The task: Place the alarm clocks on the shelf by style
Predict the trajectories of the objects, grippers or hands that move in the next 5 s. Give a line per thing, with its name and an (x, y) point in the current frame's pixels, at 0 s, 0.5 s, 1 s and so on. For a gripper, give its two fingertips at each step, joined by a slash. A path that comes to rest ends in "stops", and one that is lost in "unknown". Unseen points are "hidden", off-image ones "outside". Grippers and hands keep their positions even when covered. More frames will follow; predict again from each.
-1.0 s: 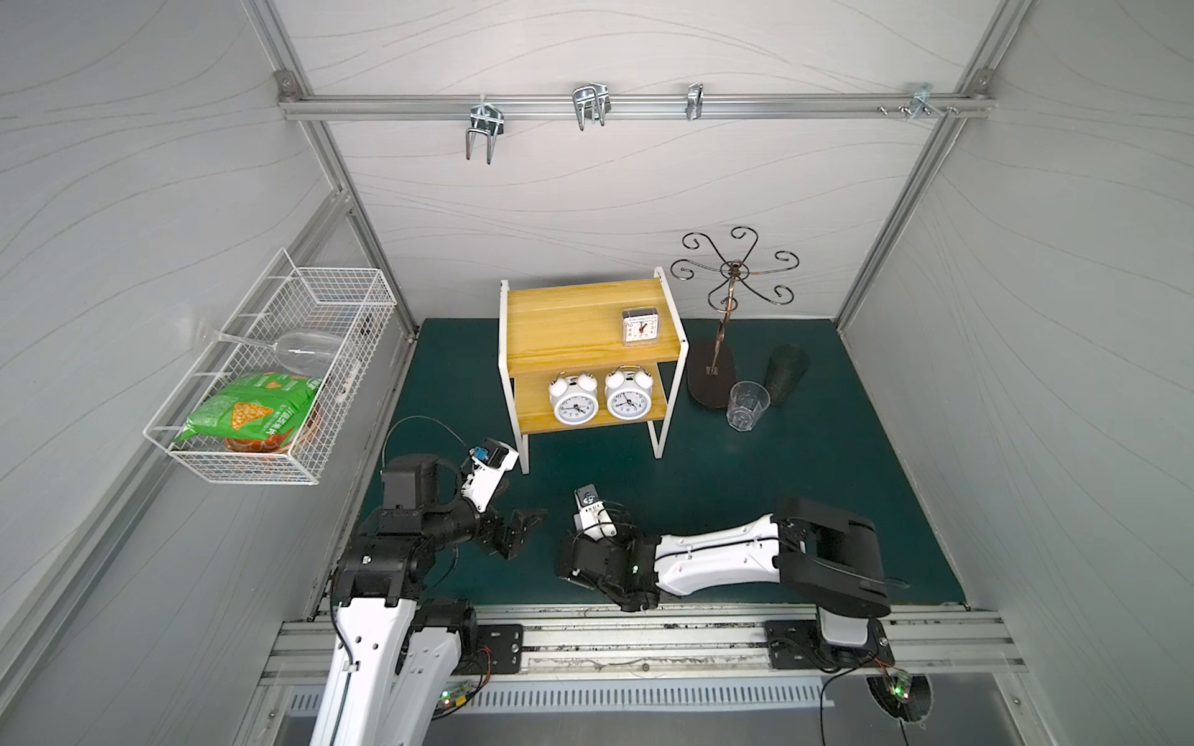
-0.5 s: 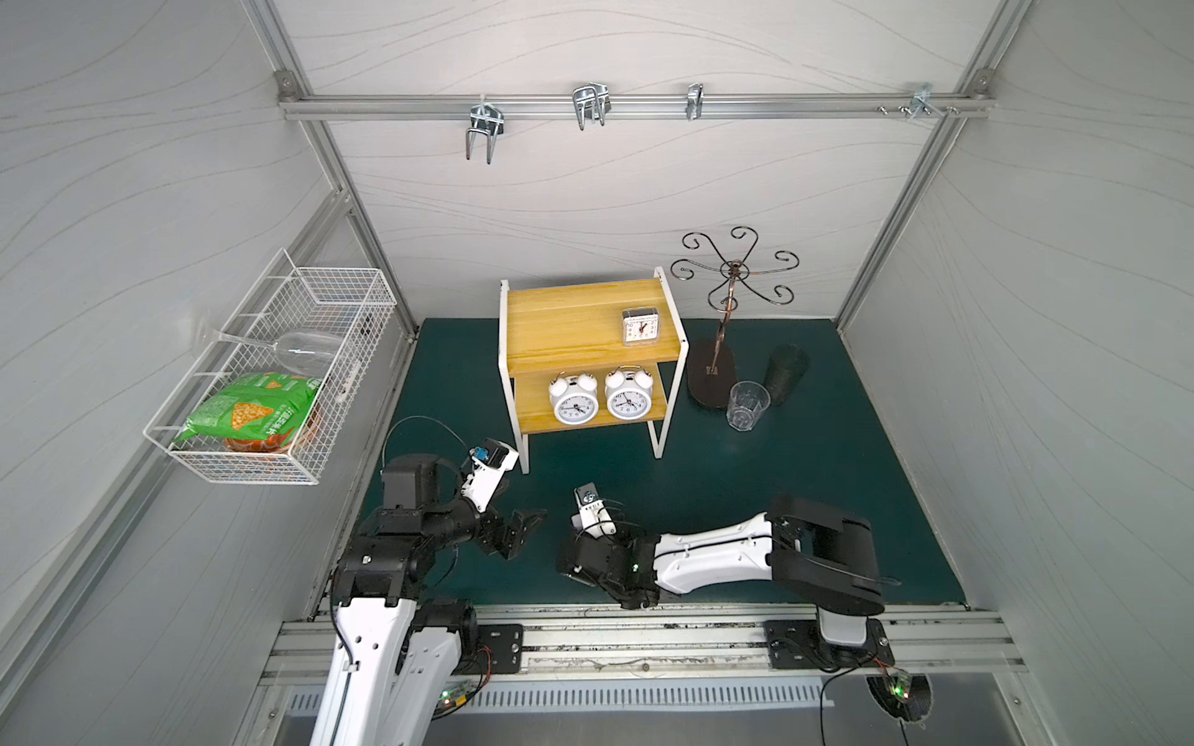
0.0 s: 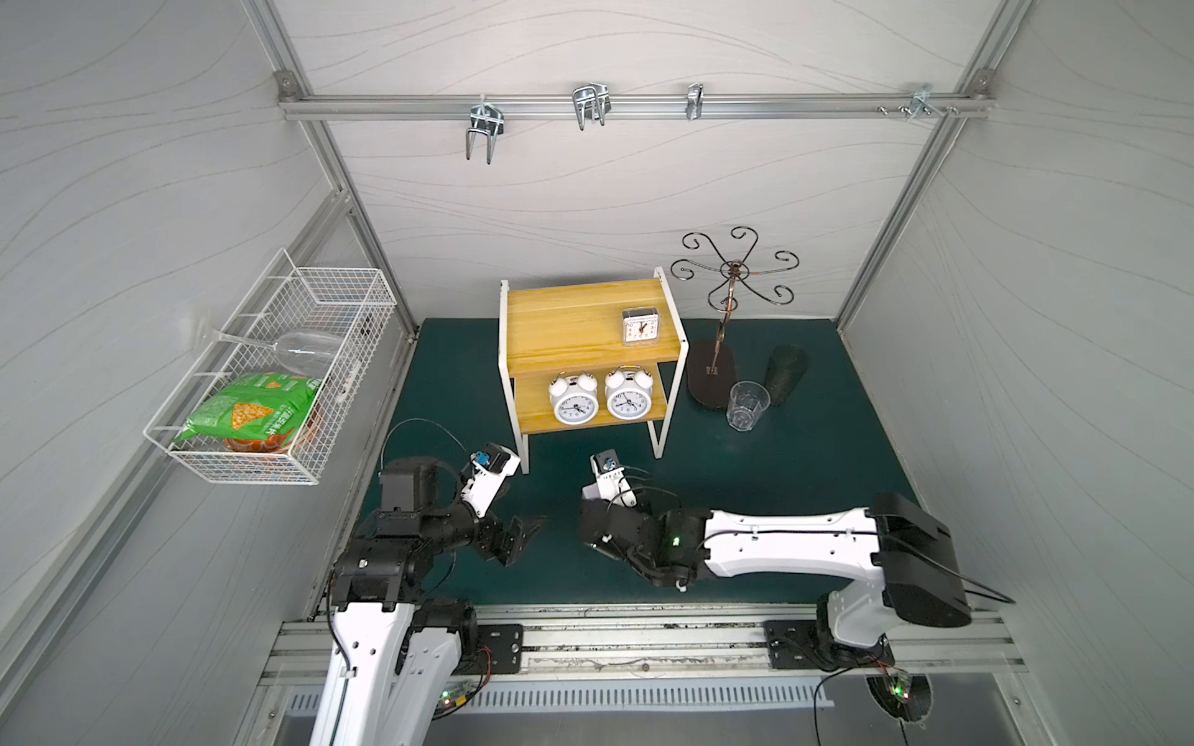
left gripper: (547, 518)/(519, 554) (545, 504)/(516, 539) (544, 479)/(517, 514) (541, 455)/(516, 492) (540, 448)/(515, 485) (541, 448)/(515, 485) (541, 448)/(515, 485) (541, 448)/(515, 485) (541, 448)/(515, 485) (540, 449)/(515, 486) (534, 457)/(517, 492)
right gripper: (582, 539)/(590, 517) (585, 471)/(588, 445) (571, 416)/(574, 388) (565, 379)/(572, 352) (568, 364)/(578, 338) (568, 361)/(577, 335) (566, 360)/(575, 334) (564, 361)/(573, 333) (559, 364)/(567, 331) (575, 371)/(573, 335) (664, 399)/(655, 362)

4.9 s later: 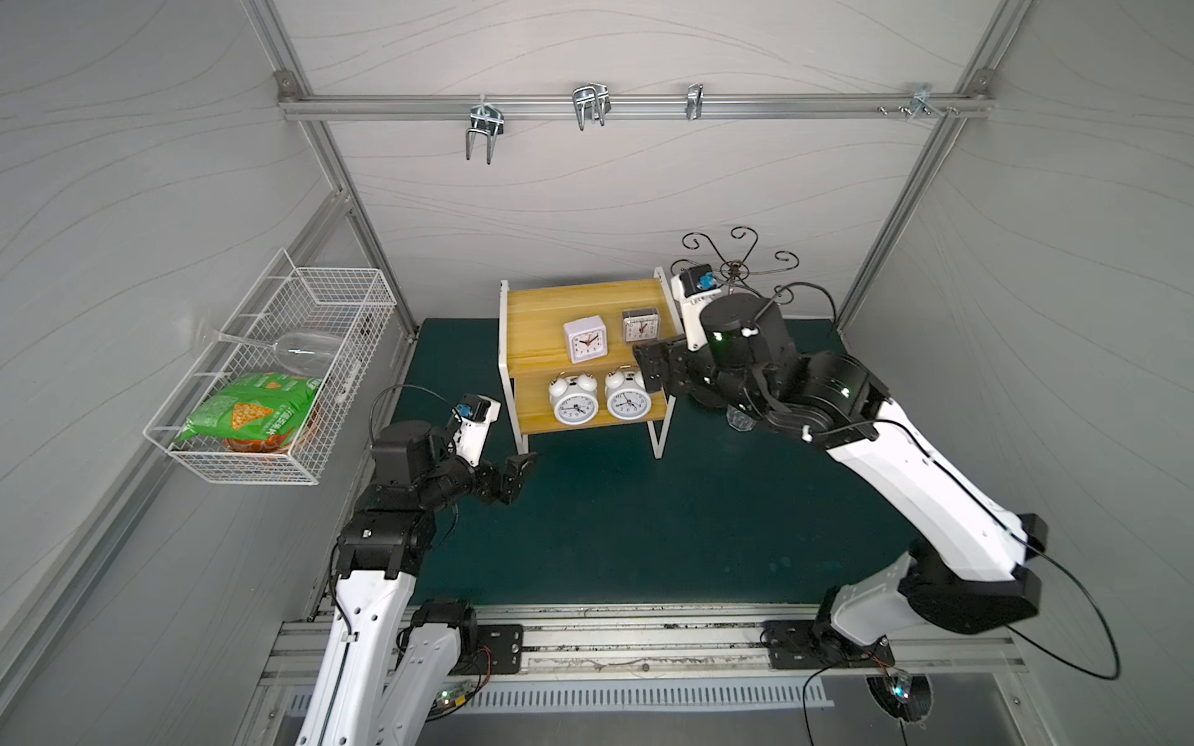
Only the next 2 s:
right gripper: (645, 386)/(636, 347) (739, 451)/(733, 421) (747, 456)/(741, 428) stops

